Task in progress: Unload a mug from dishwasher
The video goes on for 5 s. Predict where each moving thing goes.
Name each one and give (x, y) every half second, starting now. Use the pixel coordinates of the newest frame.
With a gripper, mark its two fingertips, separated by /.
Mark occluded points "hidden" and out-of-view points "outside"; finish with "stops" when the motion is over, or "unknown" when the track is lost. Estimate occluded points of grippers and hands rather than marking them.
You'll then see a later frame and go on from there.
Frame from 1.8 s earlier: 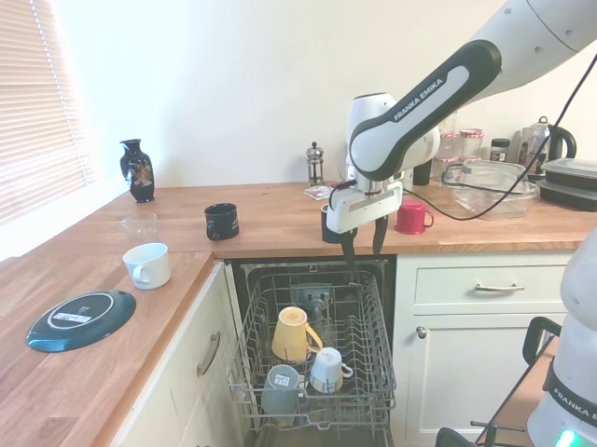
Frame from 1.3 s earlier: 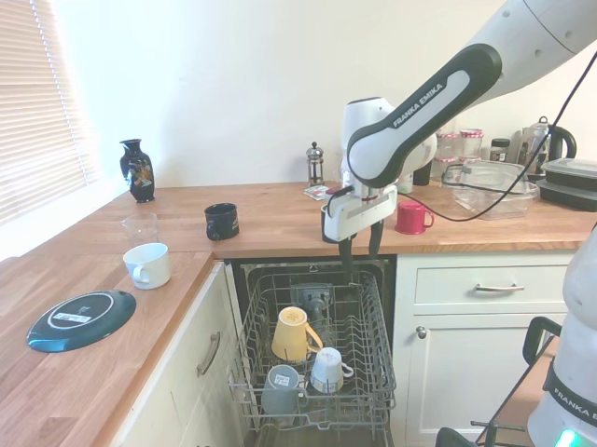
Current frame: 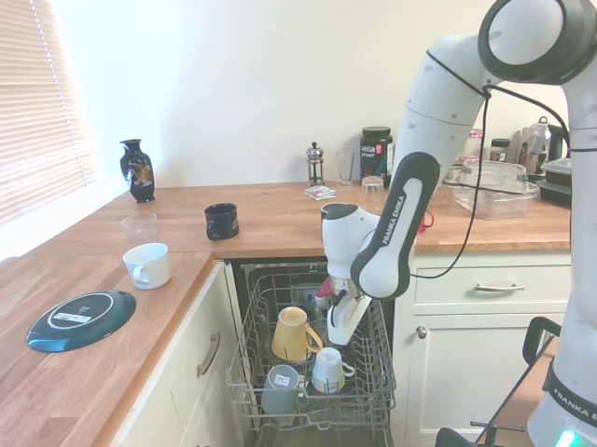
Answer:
white patterned mug: (329, 371) (328, 371) (328, 371) (327, 371) (325, 370) (322, 369) (322, 368) (328, 359) (337, 339) (340, 318) (342, 297)
robot gripper: (350, 363)/(361, 336) (347, 368)/(354, 340) (339, 381)/(344, 353) (336, 387)/(342, 359) (334, 390)/(339, 364) (332, 388)/(336, 370) (340, 377)/(340, 372) (348, 368)/(349, 362) (354, 349)/(355, 344) (358, 330)/(359, 325) (361, 310)/(363, 305)

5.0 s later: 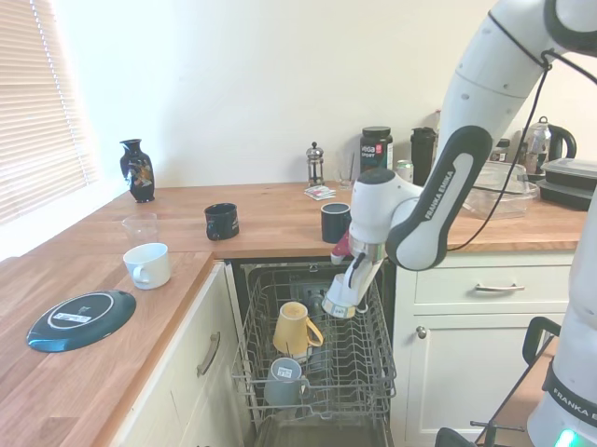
white patterned mug: (342, 297) (340, 250) (328, 230) (316, 215) (307, 209) (300, 209) (296, 214) (294, 219) (294, 227) stops
robot gripper: (361, 310)/(363, 305) (361, 264)/(365, 259) (348, 245)/(353, 241) (336, 230)/(341, 227) (326, 224)/(331, 220) (318, 222)/(323, 218) (312, 226)/(317, 222) (311, 231)/(315, 227) (310, 238)/(314, 234) stops

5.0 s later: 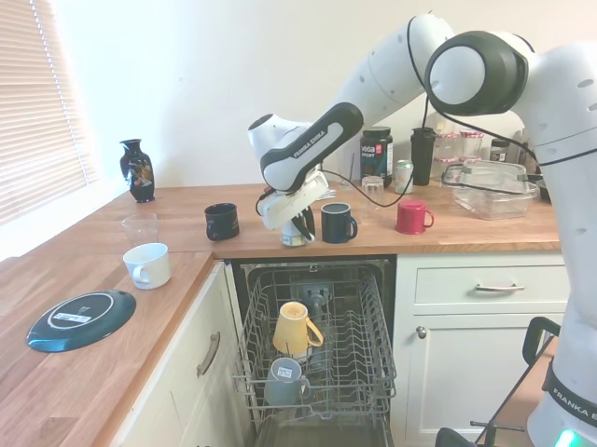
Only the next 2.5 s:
robot gripper: (310, 239)/(314, 236) (312, 237)/(316, 234) (306, 235)/(319, 227) (299, 229)/(320, 215) (298, 221)/(321, 207) (312, 248)/(341, 234)

